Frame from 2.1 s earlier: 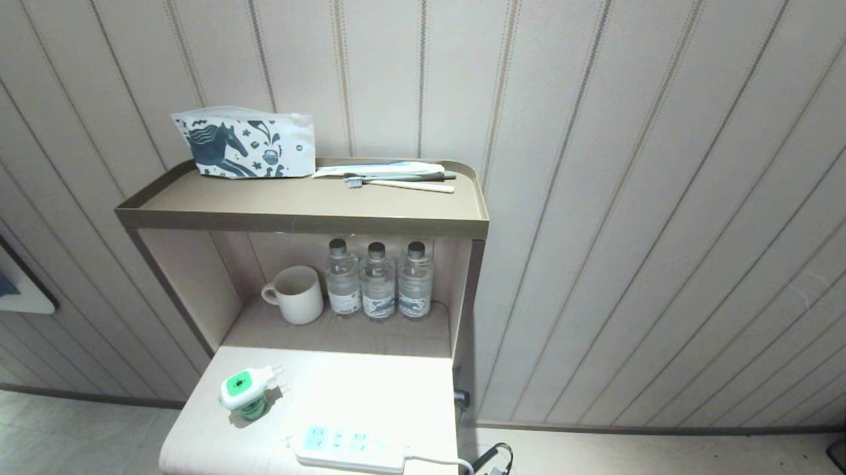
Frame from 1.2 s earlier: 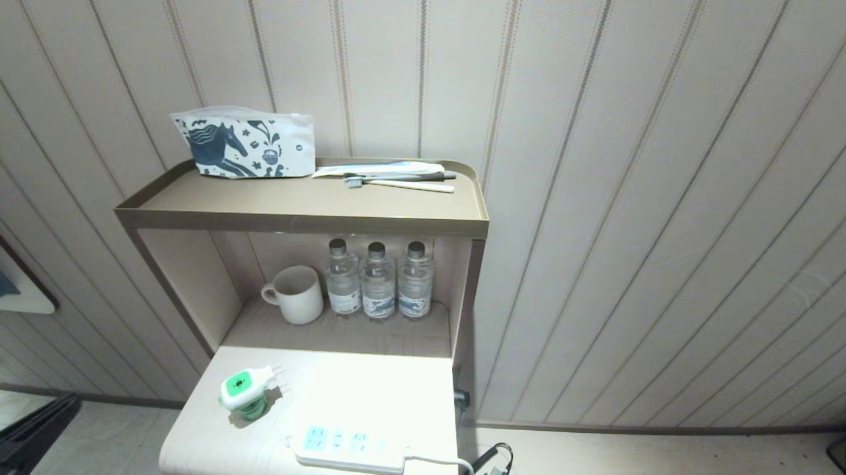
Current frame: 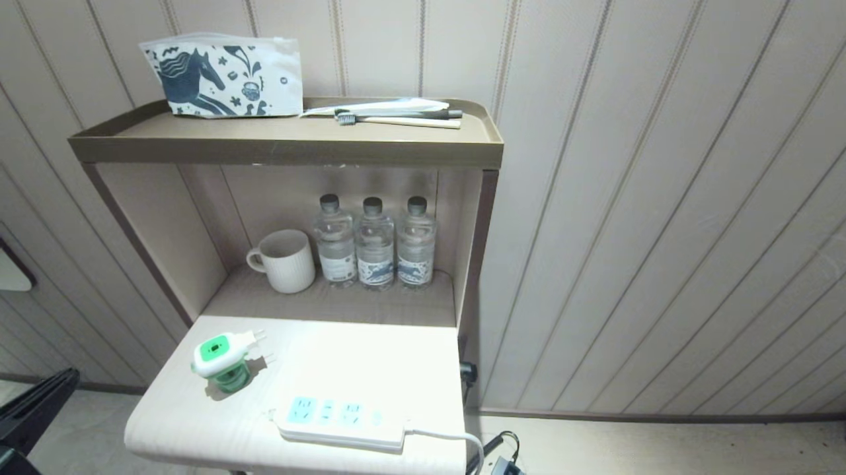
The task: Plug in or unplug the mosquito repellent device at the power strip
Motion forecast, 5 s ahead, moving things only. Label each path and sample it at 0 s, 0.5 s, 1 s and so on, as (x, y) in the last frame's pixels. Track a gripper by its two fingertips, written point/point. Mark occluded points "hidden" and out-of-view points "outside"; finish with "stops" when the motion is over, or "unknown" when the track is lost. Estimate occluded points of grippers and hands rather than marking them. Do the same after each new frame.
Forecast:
green and white mosquito repellent device: (226, 360) (201, 328) (185, 304) (171, 282) stops
black robot gripper: (69, 369)/(78, 373) (43, 381)/(53, 385) (31, 383)/(54, 388) (22, 382)/(59, 390) (30, 359)/(85, 378) (38, 336)/(112, 365) (78, 290)/(155, 313) (104, 273)/(180, 290) (119, 262)/(193, 276) (124, 255)/(197, 269) (130, 250)/(202, 264)

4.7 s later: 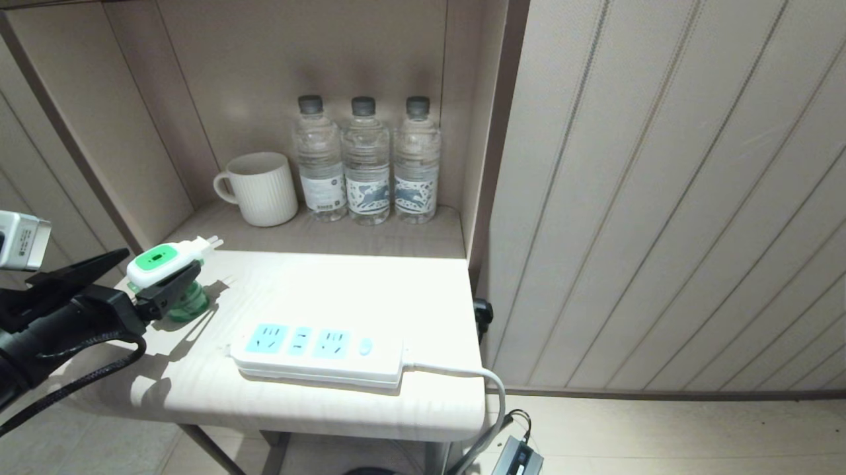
green and white mosquito repellent device: (172, 277) (172, 276) (173, 275) (173, 274) (173, 274) (173, 274) (172, 274) (171, 273) (152, 271) (117, 268) (46, 274)
black robot gripper: (127, 252)/(200, 265) (132, 249)/(204, 263) (137, 246)/(208, 261) (139, 244)/(210, 260) (140, 243)/(211, 258) (141, 242)/(211, 256) (149, 241)/(210, 254) (157, 241)/(208, 252) (145, 238)/(191, 247) (114, 232)/(161, 239) (50, 227)/(93, 235)

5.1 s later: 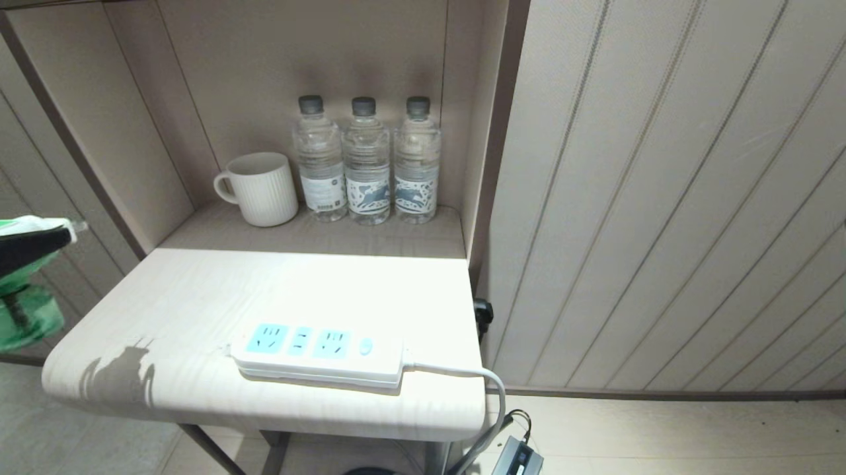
green and white mosquito repellent device: (23, 277) (8, 398) (13, 373) (41, 397) (69, 421) (116, 432) (152, 445) (180, 460) (246, 450) (277, 447) (284, 443)
black robot gripper: (29, 226)/(70, 235) (0, 387)/(22, 395) (8, 359)/(40, 368) (60, 378)/(92, 386) (113, 396)/(145, 404) (177, 407)/(207, 413) (201, 425)/(230, 431) (216, 442)/(244, 449) (265, 436)/(292, 442) (284, 435)/(316, 440) (286, 427)/(319, 432)

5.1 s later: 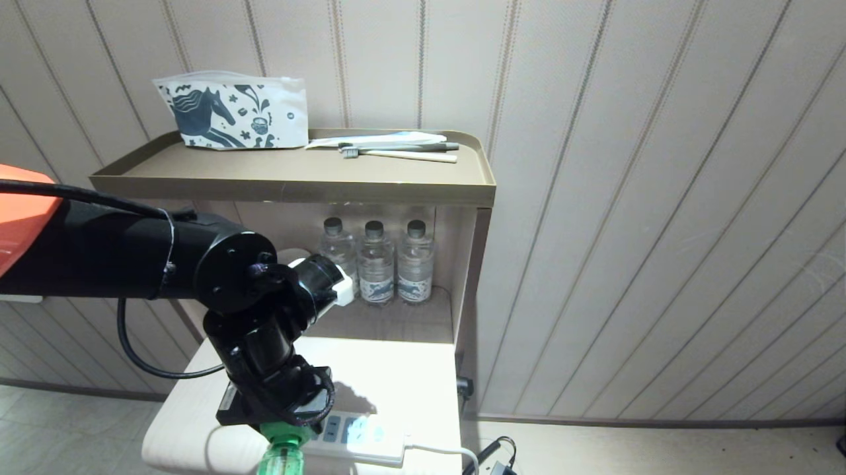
green and white mosquito repellent device: (286, 442) (299, 438) (299, 435) (298, 432) (296, 426) (298, 426) (300, 426) (302, 430) stops

